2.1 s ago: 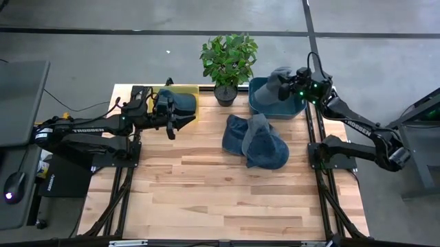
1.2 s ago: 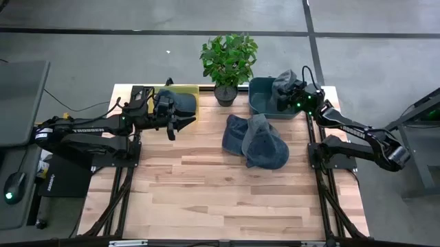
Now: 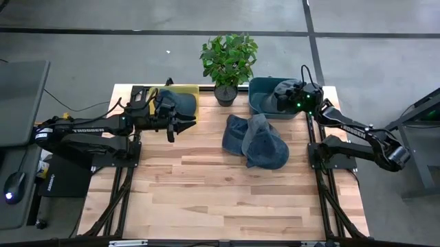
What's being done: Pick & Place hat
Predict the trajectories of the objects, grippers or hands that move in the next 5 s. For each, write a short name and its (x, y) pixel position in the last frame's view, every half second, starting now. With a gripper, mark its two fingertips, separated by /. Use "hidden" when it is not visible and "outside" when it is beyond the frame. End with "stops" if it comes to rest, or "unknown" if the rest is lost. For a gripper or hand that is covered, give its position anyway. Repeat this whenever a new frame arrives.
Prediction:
robot's left gripper: (196, 118)/(196, 122) (196, 120)/(196, 124) (196, 120)/(197, 124) (207, 129)/(207, 132) (217, 137)/(217, 139) (233, 143)/(234, 145) (238, 153)/(240, 154) stops
robot's right gripper: (274, 93)/(281, 91) (281, 93)/(290, 91) (288, 91)/(298, 89) (280, 98)/(288, 96) (283, 105)/(290, 101) (284, 113)/(290, 108) (284, 115)/(290, 110) (273, 135)/(278, 129) (270, 145)/(274, 137) (266, 145)/(270, 137) (266, 143)/(268, 140)

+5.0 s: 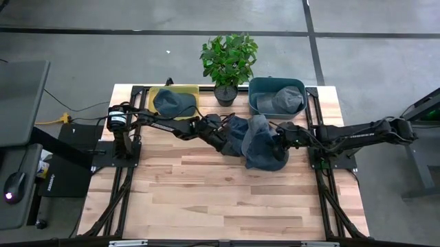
blue denim cap: (267, 150) (267, 151) (274, 147) (267, 145) (261, 143) (260, 143) (264, 143) (261, 140) (253, 137) (245, 133) (243, 132)
robot's left gripper: (238, 155)/(240, 157) (238, 157)/(239, 158) (235, 159)/(236, 160) (233, 149)/(233, 151) (237, 145)/(238, 146) (237, 145)/(238, 146) (238, 140)/(239, 142) (240, 133)/(242, 138) stops
robot's right gripper: (266, 143)/(268, 140) (267, 143)/(267, 143) (272, 138)/(272, 138) (265, 131)/(265, 131) (255, 129)/(255, 129) (257, 132)/(257, 132) (262, 133)/(262, 133) (260, 129)/(260, 129) (254, 126)/(254, 126) (248, 123)/(248, 123) (248, 122)/(248, 122)

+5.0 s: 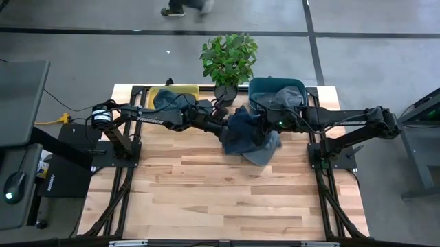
blue denim cap: (243, 132) (243, 132) (239, 132) (230, 129) (201, 115) (179, 102) (175, 98) stops
robot's left gripper: (240, 133)/(243, 137) (241, 136)/(241, 136) (241, 136)/(241, 136) (236, 134)/(236, 134) (209, 113)/(209, 113) (189, 97)/(189, 97) (181, 92)/(181, 92) (185, 96)/(185, 96) (183, 94)/(183, 94) (179, 95)/(183, 97) (163, 94)/(172, 96)
robot's right gripper: (248, 122)/(248, 122) (248, 123)/(248, 122) (247, 125)/(251, 120) (267, 124)/(272, 118) (269, 123)/(274, 116) (268, 121)/(273, 114) stops

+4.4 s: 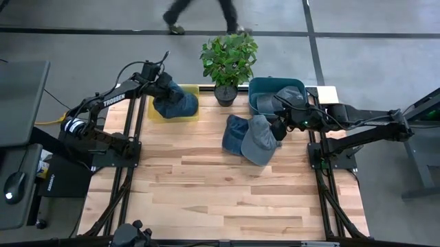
robot's left gripper: (180, 95)/(183, 96) (167, 95)/(175, 98) (156, 91)/(165, 94) (165, 94)/(172, 96) (172, 98)/(176, 100) (179, 106)/(181, 110) (182, 111)/(185, 116) stops
robot's right gripper: (267, 120)/(273, 113) (267, 120)/(273, 113) (267, 121)/(273, 115) (266, 129)/(273, 125) (264, 136)/(269, 129) (265, 132)/(270, 125) (263, 130)/(268, 124) (260, 130)/(264, 125) (258, 131)/(260, 129) (259, 129)/(259, 129) (264, 125)/(264, 125)

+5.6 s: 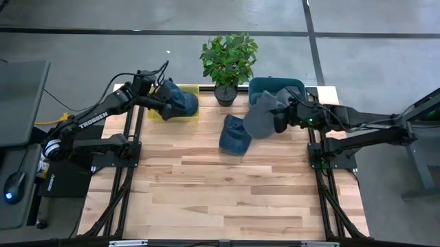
gray cap: (264, 116) (268, 108) (272, 98) (274, 92) (278, 87) (273, 90) (273, 94) stops
robot's left gripper: (185, 109)/(187, 113) (192, 113)/(192, 119) (195, 120)/(195, 127) (195, 121)/(195, 128) stops
robot's right gripper: (271, 111)/(271, 111) (278, 102)/(278, 102) (280, 92)/(280, 92) (281, 83)/(281, 83) (284, 75)/(284, 75) (275, 79)/(275, 79) (275, 86)/(276, 86) (279, 89)/(279, 89) (277, 95)/(277, 95) (272, 92)/(274, 92) (273, 87)/(280, 88)

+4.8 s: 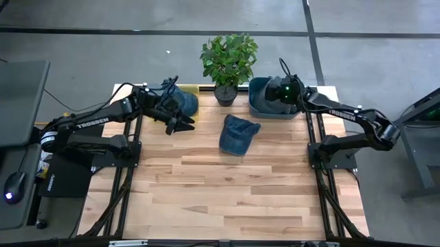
robot's right gripper: (271, 90)/(277, 91) (273, 85)/(279, 85) (265, 99)/(269, 96) (257, 124)/(260, 116) (249, 129)/(255, 127) (247, 133)/(253, 134) (247, 129)/(253, 132) (249, 124)/(255, 128) (246, 127)/(252, 132) (248, 130)/(248, 130) (246, 133)/(246, 133)

